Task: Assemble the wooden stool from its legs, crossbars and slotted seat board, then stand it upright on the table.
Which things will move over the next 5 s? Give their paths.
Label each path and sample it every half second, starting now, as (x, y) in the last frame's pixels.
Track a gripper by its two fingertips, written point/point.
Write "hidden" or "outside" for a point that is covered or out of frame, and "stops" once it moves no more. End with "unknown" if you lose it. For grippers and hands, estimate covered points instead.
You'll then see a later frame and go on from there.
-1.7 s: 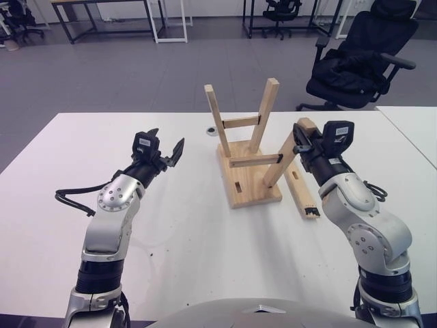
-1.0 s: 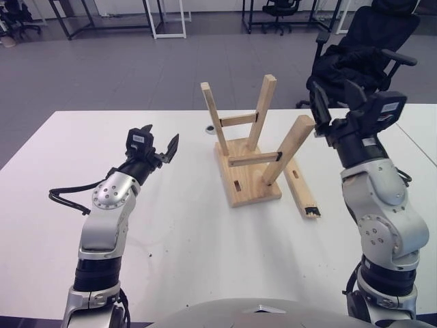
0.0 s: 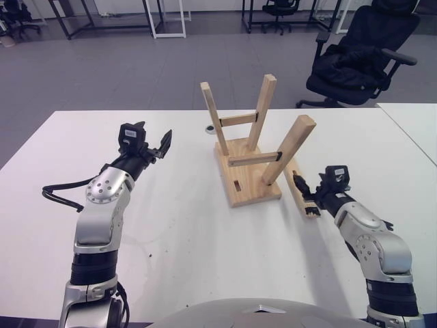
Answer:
wooden stool: (249, 148) (249, 148) (249, 148) (249, 148) (249, 148) (249, 148) (246, 149) (241, 150) (237, 151) stops
slotted wooden stool leg: (298, 184) (301, 183) (321, 73) (267, 40) (250, 46) (203, 106) (174, 147) (176, 153) (181, 156) (196, 152) (201, 152)
left gripper: (145, 122)/(171, 130) (148, 124)/(174, 132) (194, 59)/(217, 57) (200, 8)/(227, 8) (206, 0)/(226, 0) (172, 76)/(186, 73) (149, 130)/(160, 125) (152, 136)/(162, 131) (158, 139)/(168, 135) (178, 132)/(190, 128) (188, 132)/(200, 128)
right gripper: (294, 174)/(321, 174) (298, 194)/(317, 191) (319, 112)/(343, 102) (284, 85)/(308, 64) (269, 96)/(293, 67) (295, 124)/(321, 108) (300, 152)/(324, 143) (275, 172)/(296, 159) (258, 185)/(276, 170) (267, 170)/(288, 156) (268, 161)/(290, 144)

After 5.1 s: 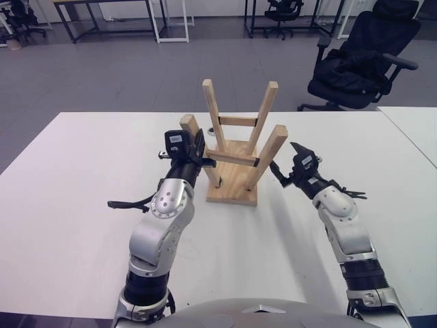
wooden stool: (236, 152) (237, 148) (237, 148) (238, 148) (238, 147) (229, 160) (224, 169) (227, 169) (232, 167) (236, 163) (230, 161)
slotted wooden stool leg: (202, 152) (205, 148) (204, 148) (205, 149) (206, 148) (189, 150) (179, 152) (185, 148) (194, 140) (199, 141) (201, 164)
left gripper: (190, 133)/(201, 128) (198, 139)/(210, 137) (153, 80)/(183, 75) (159, 62)/(188, 63) (158, 33)/(188, 39) (106, 104)/(133, 100) (133, 185)/(155, 184) (158, 194)/(179, 198) (163, 195)/(182, 202) (165, 200)/(184, 206) (154, 186)/(173, 195)
right gripper: (268, 160)/(290, 142) (285, 49)/(323, 45) (225, 106)/(253, 83) (234, 93)/(258, 71) (263, 72)/(288, 64) (235, 99)/(259, 74) (254, 157)/(275, 133) (282, 186)/(300, 170) (277, 201)/(293, 182) (287, 201)/(302, 182) (287, 195)/(301, 173)

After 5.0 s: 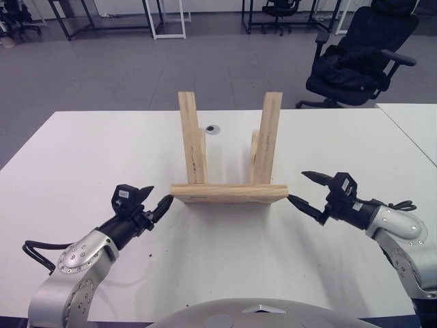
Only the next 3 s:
wooden stool: (230, 161) (233, 170) (234, 172) (241, 151) (231, 156) (216, 168) (200, 181)
slotted wooden stool leg: (201, 164) (203, 174) (203, 176) (206, 161) (191, 170) (172, 187) (153, 203)
left gripper: (154, 186)/(173, 195) (166, 199)/(178, 215) (181, 197)/(188, 210) (178, 174)/(183, 189) (150, 154)/(156, 165) (116, 135)/(124, 141) (83, 117)/(92, 118)
right gripper: (287, 195)/(301, 173) (289, 219)/(295, 193) (277, 213)/(286, 195) (294, 193)/(304, 177) (307, 175)/(315, 160) (318, 158)/(323, 145) (328, 141)/(332, 129)

